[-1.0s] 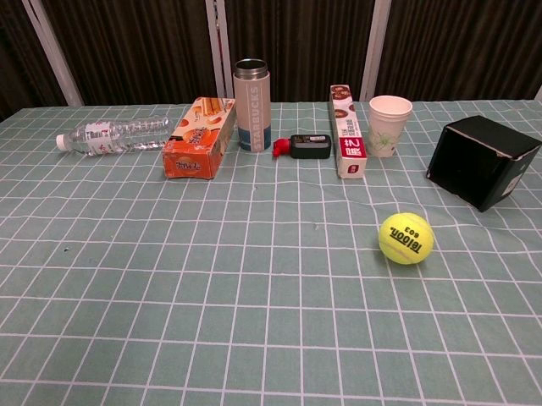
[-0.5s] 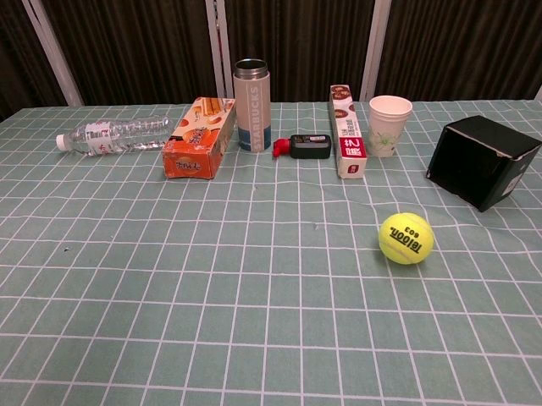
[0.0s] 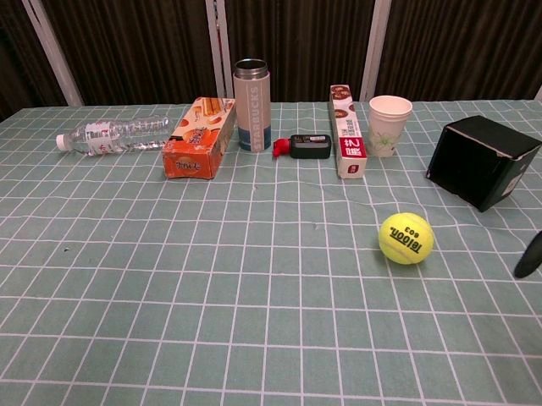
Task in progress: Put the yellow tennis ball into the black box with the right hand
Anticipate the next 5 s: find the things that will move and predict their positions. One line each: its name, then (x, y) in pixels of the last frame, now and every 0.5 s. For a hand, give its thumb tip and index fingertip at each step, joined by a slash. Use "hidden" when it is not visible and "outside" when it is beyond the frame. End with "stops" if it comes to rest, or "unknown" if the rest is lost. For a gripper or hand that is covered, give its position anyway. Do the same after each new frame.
yellow tennis ball: (406, 239) (406, 239) (406, 239) (406, 238) (415, 221) (425, 204) (440, 187) (456, 174) (472, 168) (478, 166) (479, 166)
black five-fingered robot hand: (540, 347)/(517, 274) (465, 378)/(401, 332) (379, 332)/(350, 297) (378, 305)/(357, 278) (391, 278)/(373, 255) (406, 250)/(390, 228) (407, 214)/(405, 194) (426, 191)/(421, 174) (452, 180)/(435, 168) (476, 182)/(447, 172) (495, 195)/(461, 178)

